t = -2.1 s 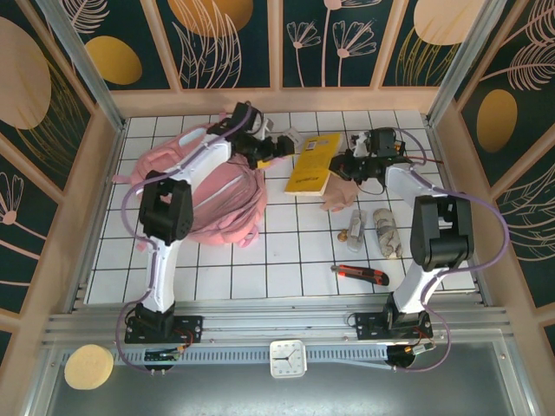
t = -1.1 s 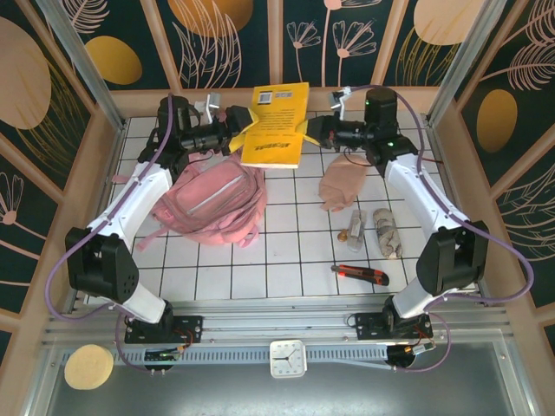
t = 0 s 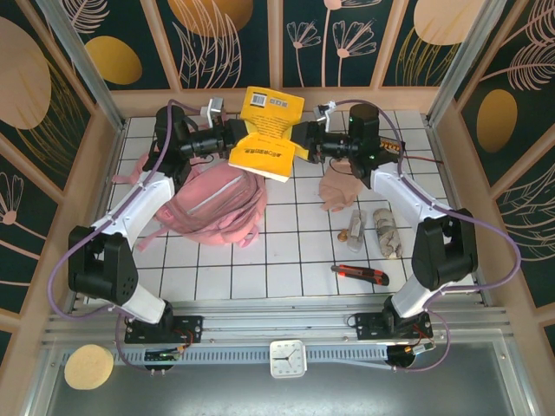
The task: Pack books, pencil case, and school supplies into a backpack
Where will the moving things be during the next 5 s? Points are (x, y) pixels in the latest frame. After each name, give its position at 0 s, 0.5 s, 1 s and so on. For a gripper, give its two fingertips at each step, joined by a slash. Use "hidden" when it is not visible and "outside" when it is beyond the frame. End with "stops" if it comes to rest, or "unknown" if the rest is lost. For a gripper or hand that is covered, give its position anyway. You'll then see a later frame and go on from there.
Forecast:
yellow book: (266, 133) (266, 140) (272, 146) (300, 150) (308, 157) (305, 161) (292, 172) (253, 182) (235, 189) hidden hidden
pink backpack: (204, 184) (204, 184) (204, 184) (204, 184) (204, 184) (204, 183) (207, 181) (217, 183) (222, 184) (221, 182) (218, 181)
robot's left gripper: (257, 133)/(257, 130) (255, 141)/(256, 139) (251, 151)/(256, 145) (225, 179)/(249, 179) (232, 206)/(246, 210) (234, 217)/(235, 217) (235, 174)/(236, 174) (238, 168)/(239, 168) (246, 166)/(247, 166) (232, 171)/(261, 170) (184, 223)/(213, 209)
robot's right gripper: (283, 137)/(288, 145) (279, 137)/(282, 142) (286, 141)/(286, 142) (322, 143)/(323, 144) (323, 151)/(324, 152) (323, 151)/(324, 152) (309, 172)/(310, 173) (265, 180)/(266, 182) (244, 177)/(255, 187) (284, 170)/(299, 181) (272, 197)/(288, 206)

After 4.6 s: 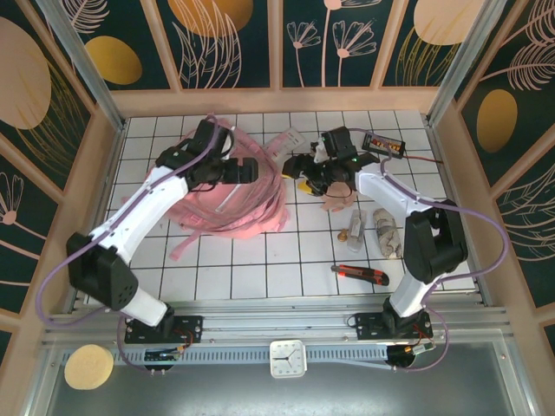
pink backpack: (220, 182) (218, 181) (216, 180) (216, 179) (214, 174) (215, 166) (216, 162) (218, 155) (219, 147) (220, 141) (222, 141)
robot's left gripper: (223, 173)/(254, 171) (180, 231)/(209, 216) (187, 235)/(212, 221) (186, 235)/(209, 222) (170, 232)/(192, 217) (187, 230)/(202, 221) (191, 220)/(206, 213) (193, 194)/(206, 188) (199, 201)/(207, 196) (188, 198)/(197, 193) (194, 193)/(203, 191)
robot's right gripper: (282, 174)/(297, 184) (269, 200)/(286, 210) (259, 197)/(278, 210) (263, 190)/(281, 206) (268, 187)/(268, 187) (274, 156)/(275, 156) (275, 157)/(276, 158) (267, 117)/(267, 118) (260, 112)/(260, 113) stops

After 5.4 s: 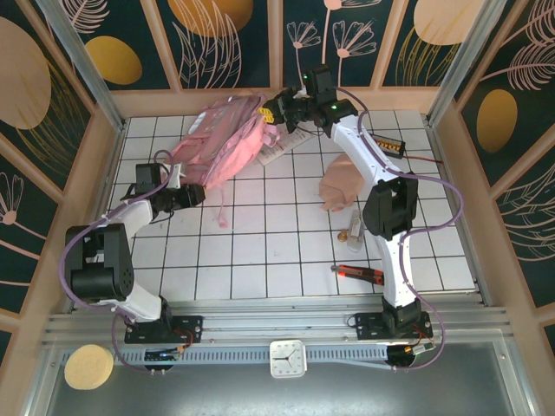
pink backpack: (222, 141) (221, 141) (221, 144) (225, 148) (258, 156) (258, 156) (258, 156) (257, 156) (257, 155) (256, 154) (234, 157)
robot's left gripper: (199, 194)/(207, 192) (201, 197)/(202, 197) (200, 175)/(200, 175) (194, 175)/(207, 172) (182, 176)/(202, 166) (183, 193)/(207, 179) (180, 195)/(205, 180) (185, 207)/(208, 191) (212, 216)/(225, 193) (228, 192)/(228, 191) (201, 189)/(201, 188)
robot's right gripper: (259, 111)/(259, 111) (256, 110)/(257, 110) (257, 123)/(258, 124) (270, 138)/(270, 138) (271, 141)/(297, 150) (239, 208)/(255, 204) (241, 211)/(253, 207) (248, 208)/(249, 208) (242, 204)/(243, 203) (240, 201)/(241, 201) (285, 191)/(286, 191)

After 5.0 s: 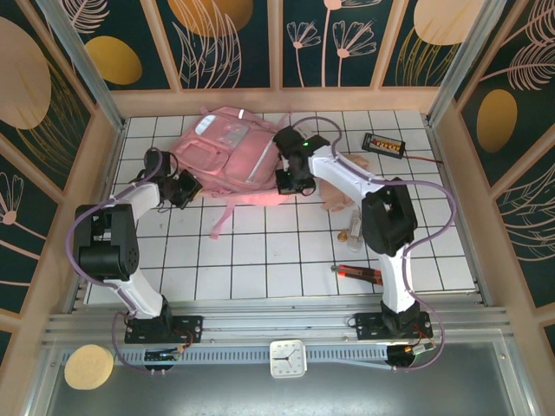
pink backpack: (234, 157) (227, 160) (220, 160) (220, 165) (221, 170) (223, 176) (225, 186) (219, 190) (213, 194) (209, 200) (207, 209)
robot's left gripper: (201, 189)/(201, 188) (198, 193)/(219, 176) (222, 178)/(243, 189) (248, 190)/(252, 196) (244, 203)/(244, 204) (242, 208)/(242, 209) (236, 190)/(251, 220) (259, 196)/(268, 208) (237, 191)/(260, 213) (250, 229)/(250, 230) (241, 233)/(242, 235)
robot's right gripper: (286, 191)/(287, 191) (279, 180)/(280, 180) (257, 177)/(258, 177) (251, 186)/(252, 186) (280, 176)/(281, 176) (290, 166)/(291, 166) (274, 167)/(274, 167) (255, 182)/(255, 182) (253, 181)/(254, 181) (256, 172)/(256, 172) (258, 196)/(270, 195)

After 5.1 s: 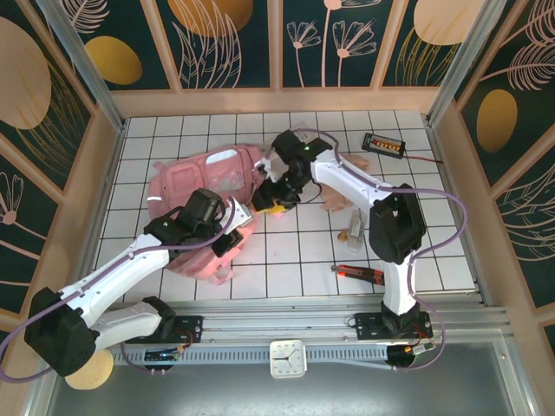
pink backpack: (206, 211) (207, 212) (209, 214) (211, 216) (212, 215) (217, 217) stops
robot's left gripper: (241, 234)/(242, 235) (241, 235)/(242, 236) (243, 237)/(244, 238) (243, 236)/(244, 237) (242, 235)/(243, 236) (242, 231)/(242, 232) (226, 195)/(252, 213) (213, 218)/(236, 209) (209, 229)/(234, 218) (202, 235)/(227, 225) (198, 237)/(225, 229)
robot's right gripper: (255, 210)/(266, 209) (246, 209)/(256, 206) (246, 211)/(256, 208) (250, 210)/(252, 210) (270, 190)/(272, 189) (269, 176)/(271, 176) (281, 172)/(304, 170) (259, 186)/(268, 184) (267, 212)/(277, 193) (269, 204)/(271, 179) (263, 203)/(263, 184)

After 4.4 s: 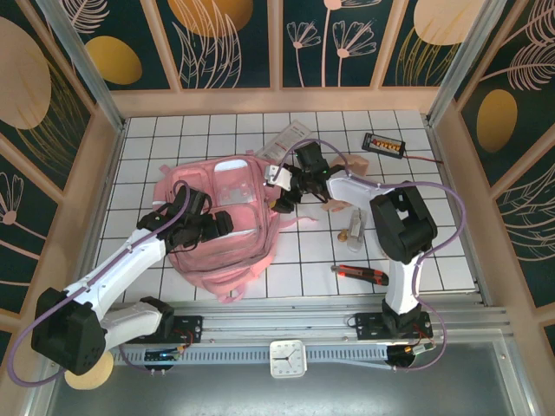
pink backpack: (219, 222) (218, 221) (216, 220) (215, 222) (218, 221) (223, 213) (225, 206) (226, 205) (234, 198) (231, 196) (229, 193)
robot's left gripper: (203, 234)/(228, 224) (199, 236)/(225, 228) (193, 235)/(221, 228) (189, 233)/(217, 225) (189, 220)/(217, 214) (194, 208)/(222, 201) (182, 235)/(209, 223) (188, 248)/(208, 229) (204, 229)/(205, 228) (204, 225)/(205, 224) (201, 222)/(202, 221)
robot's right gripper: (271, 203)/(273, 177) (263, 202)/(264, 183) (259, 202)/(259, 185) (261, 202)/(261, 200) (266, 217)/(266, 216) (272, 194)/(272, 194) (272, 184)/(272, 183) (273, 183)/(273, 183) (280, 188)/(280, 188) (275, 220)/(275, 219) (285, 195)/(290, 177)

